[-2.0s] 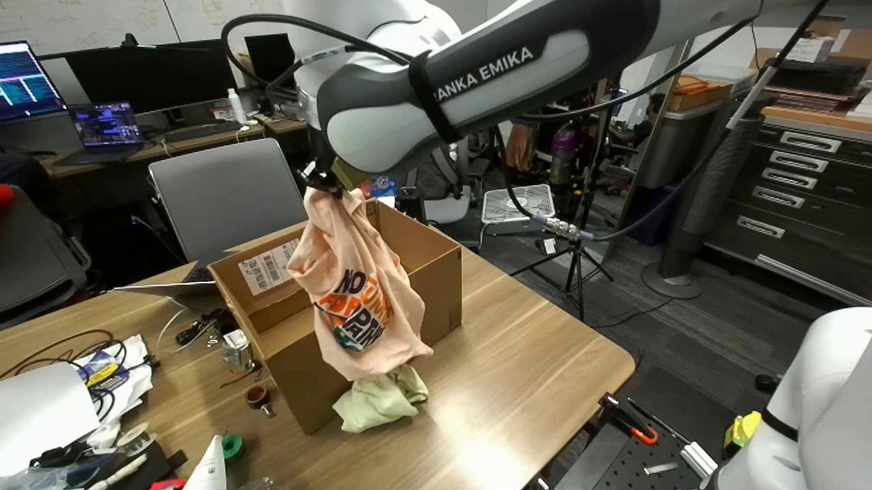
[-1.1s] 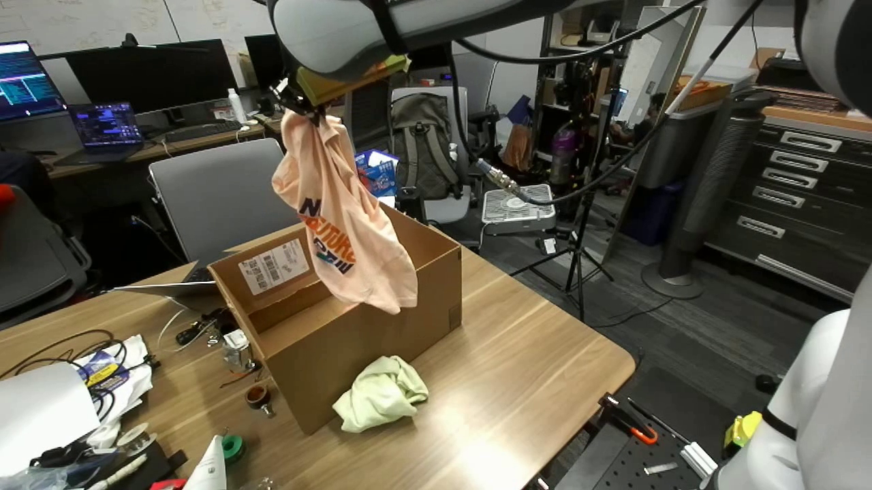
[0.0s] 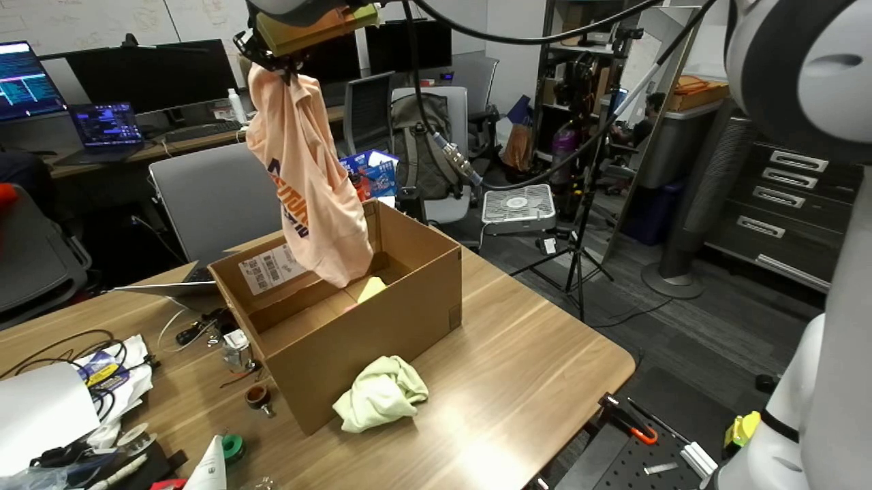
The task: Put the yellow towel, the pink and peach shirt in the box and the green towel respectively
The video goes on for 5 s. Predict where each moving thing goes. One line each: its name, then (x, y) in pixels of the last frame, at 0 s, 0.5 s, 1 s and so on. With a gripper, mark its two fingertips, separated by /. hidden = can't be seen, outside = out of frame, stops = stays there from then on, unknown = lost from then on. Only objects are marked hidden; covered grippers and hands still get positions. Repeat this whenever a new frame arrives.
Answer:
peach printed shirt: (308, 181) (326, 237) (341, 310) stops
gripper: (294, 78)/(291, 79) (313, 99)/(297, 106) (342, 104)/(303, 124) (357, 122)/(315, 146) (371, 153)/(328, 179) (400, 214)/(359, 243) (430, 270)/(390, 303) (436, 307)/(399, 341) (431, 333)/(396, 369) (422, 366)/(388, 403) (412, 377)/(379, 412)

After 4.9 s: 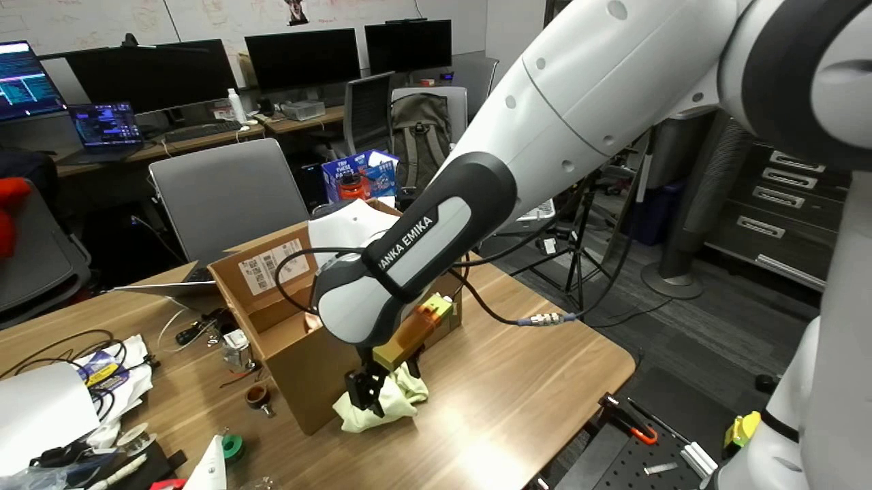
gripper: (415, 376)/(382, 412) (407, 377)/(374, 410) (406, 380)/(373, 412) (406, 382)/(373, 413) (407, 385)/(375, 416) (416, 395)/(384, 425) (415, 396)/(384, 426) (411, 383)/(380, 412) (407, 382)/(378, 411) (400, 377)/(371, 404) (390, 380)/(376, 393)

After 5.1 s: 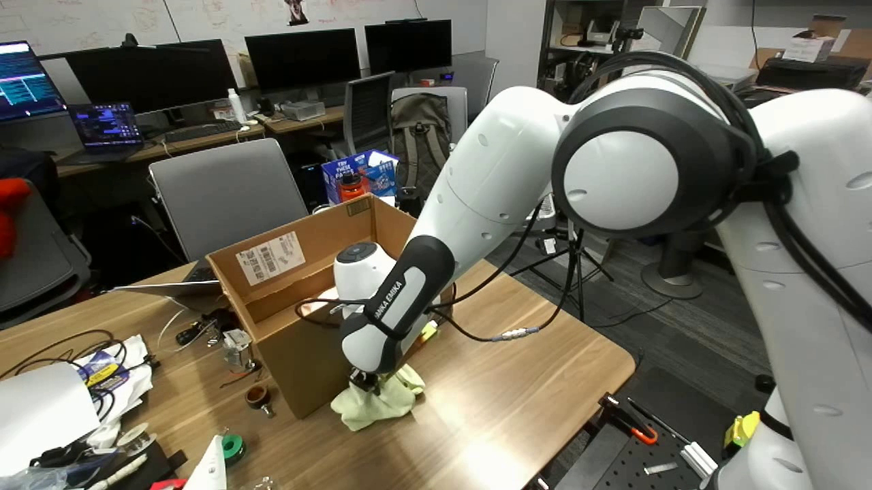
light green towel: (377, 396) (377, 394) (380, 391) (389, 386) (394, 375) (390, 358) (375, 315) (363, 260) (358, 233) (352, 220) (345, 217)
gripper: (389, 380)/(377, 391) (379, 380)/(378, 382) (368, 372)/(367, 373) (382, 366)/(381, 367) (390, 349)/(389, 351) (386, 333)/(384, 334) (370, 283)/(368, 284) (353, 216)/(352, 218) (359, 193)/(357, 194) (347, 181)/(346, 182) (337, 182)/(335, 183)

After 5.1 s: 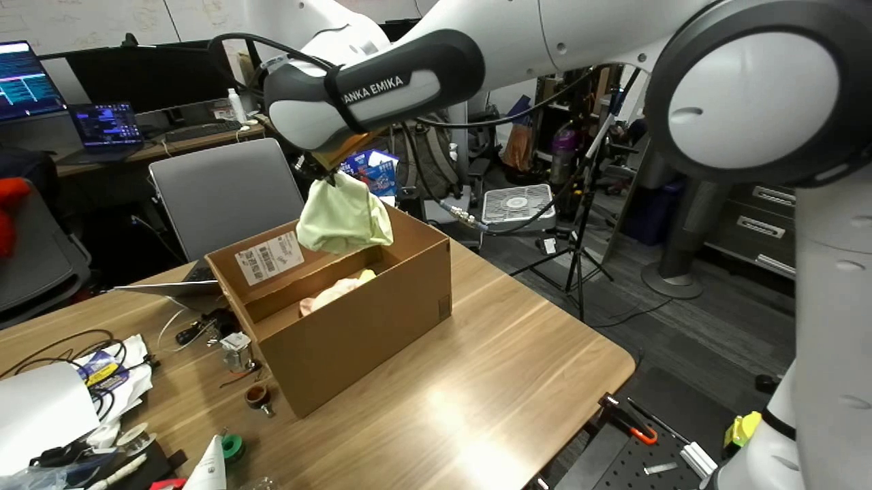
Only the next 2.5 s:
light green towel: (343, 216) (353, 289) stops
gripper: (336, 181)/(335, 182) (346, 169)/(329, 183) (364, 167)/(334, 193) (365, 173)/(333, 198) (385, 182)/(348, 207) (415, 177)/(375, 204)

